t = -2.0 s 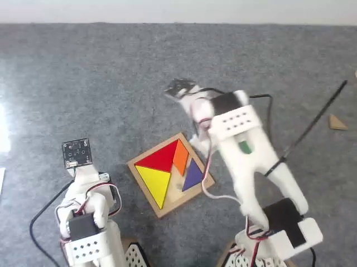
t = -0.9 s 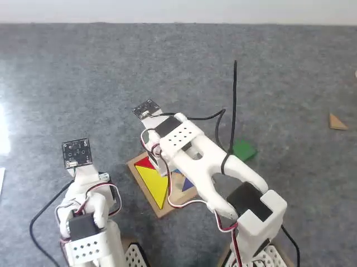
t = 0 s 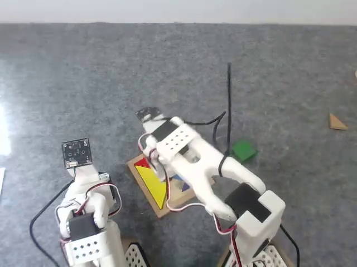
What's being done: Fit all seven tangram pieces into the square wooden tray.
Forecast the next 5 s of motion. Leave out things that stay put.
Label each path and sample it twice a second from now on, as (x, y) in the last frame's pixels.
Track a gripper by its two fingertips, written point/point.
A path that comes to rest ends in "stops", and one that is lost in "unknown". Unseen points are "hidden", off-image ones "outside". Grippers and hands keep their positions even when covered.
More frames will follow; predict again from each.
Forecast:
right gripper: (172, 178)/(181, 171) (172, 184)/(181, 178) (170, 185)/(180, 178) (170, 183)/(181, 177) (171, 180)/(183, 175) (170, 184)/(183, 178) (172, 183)/(186, 176) (178, 178)/(191, 171) (188, 178)/(195, 174) (190, 180)/(194, 176) (189, 182)/(193, 178)

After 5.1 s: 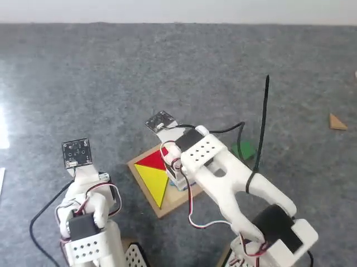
right gripper: (189, 182)/(192, 178) (192, 176)/(196, 173) (194, 179)/(197, 175) (196, 183)/(200, 180) (197, 183)/(201, 180) (194, 179)/(198, 176) (199, 181)/(203, 177) (193, 181)/(197, 177) (185, 181)/(189, 177) (186, 175)/(190, 171) (183, 181)/(186, 177)

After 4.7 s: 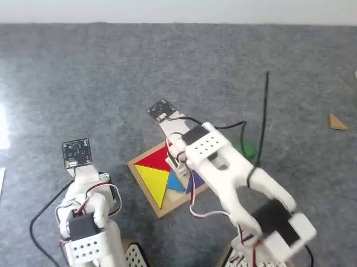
blue triangle: (175, 183) hidden hidden hidden hidden (177, 173) (177, 173) (177, 173) (177, 173) (177, 173) hidden
right gripper: (187, 171)/(191, 167) (180, 187)/(184, 183) (179, 193)/(183, 189) (179, 199)/(183, 195) (181, 180)/(185, 176) (195, 171)/(199, 168) (198, 173)/(202, 170) (194, 168)/(198, 165) (190, 167)/(194, 163) (190, 175)/(194, 172) (181, 185)/(185, 181)

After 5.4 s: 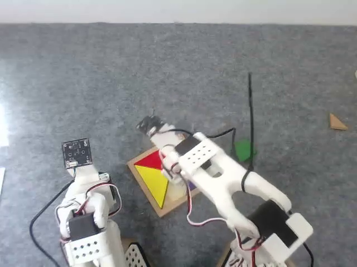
right gripper: (182, 178)/(186, 174) (181, 179)/(185, 175) (177, 191)/(181, 187) (184, 181)/(188, 177) (190, 176)/(194, 172) (190, 179)/(194, 174) (187, 182)/(190, 178) (180, 190)/(183, 186) (173, 198)/(176, 194) (172, 197)/(175, 193) (172, 194)/(175, 189)

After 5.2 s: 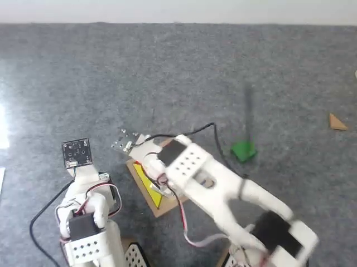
blue triangle: hidden (169, 192) (169, 191) (170, 190) (170, 190) (172, 190) (181, 186) (181, 186) (181, 187) (180, 191) (179, 199)
yellow triangle: (153, 181) (153, 181) (153, 181) (153, 181) (153, 181) (155, 183) (162, 184) (162, 184) (162, 184) (162, 184) (161, 187)
right gripper: (172, 192)/(175, 188) (176, 187)/(179, 183) (179, 182)/(182, 178) (182, 179)/(184, 175) (180, 179)/(184, 175) (185, 177)/(188, 172) (192, 166)/(195, 161) (189, 161)/(192, 157) (186, 173)/(189, 169) (184, 179)/(188, 176) (183, 183)/(187, 180)

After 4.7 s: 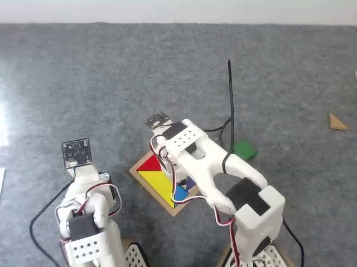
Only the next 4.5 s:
blue triangle: (180, 194) (178, 203) (177, 206) (177, 206) (177, 206) (177, 206) (177, 206) (177, 206) (177, 206) (172, 210)
purple triangle: (194, 177) (192, 183) (187, 186) (187, 186) (187, 186) (187, 186) (188, 188) (186, 193) (186, 193) (184, 195)
square wooden tray: (171, 174) (170, 180) (170, 184) (170, 184) (170, 184) (170, 184) (170, 184) (170, 184) (170, 184) (166, 189)
red triangle: (161, 160) (157, 167) (156, 171) (156, 171) (156, 171) (156, 171) (156, 171) (156, 171) (156, 171) (153, 175)
yellow triangle: (162, 184) (159, 191) (158, 196) (158, 196) (158, 196) (158, 196) (158, 196) (158, 196) (158, 196) (155, 199)
right gripper: (182, 183)/(187, 180) (183, 182)/(187, 179) (185, 176)/(190, 173) (204, 172)/(208, 169) (184, 184)/(188, 181) (177, 191)/(181, 187) (181, 188)/(185, 184) (178, 190)/(183, 187) (175, 195)/(180, 191) (178, 190)/(182, 186)

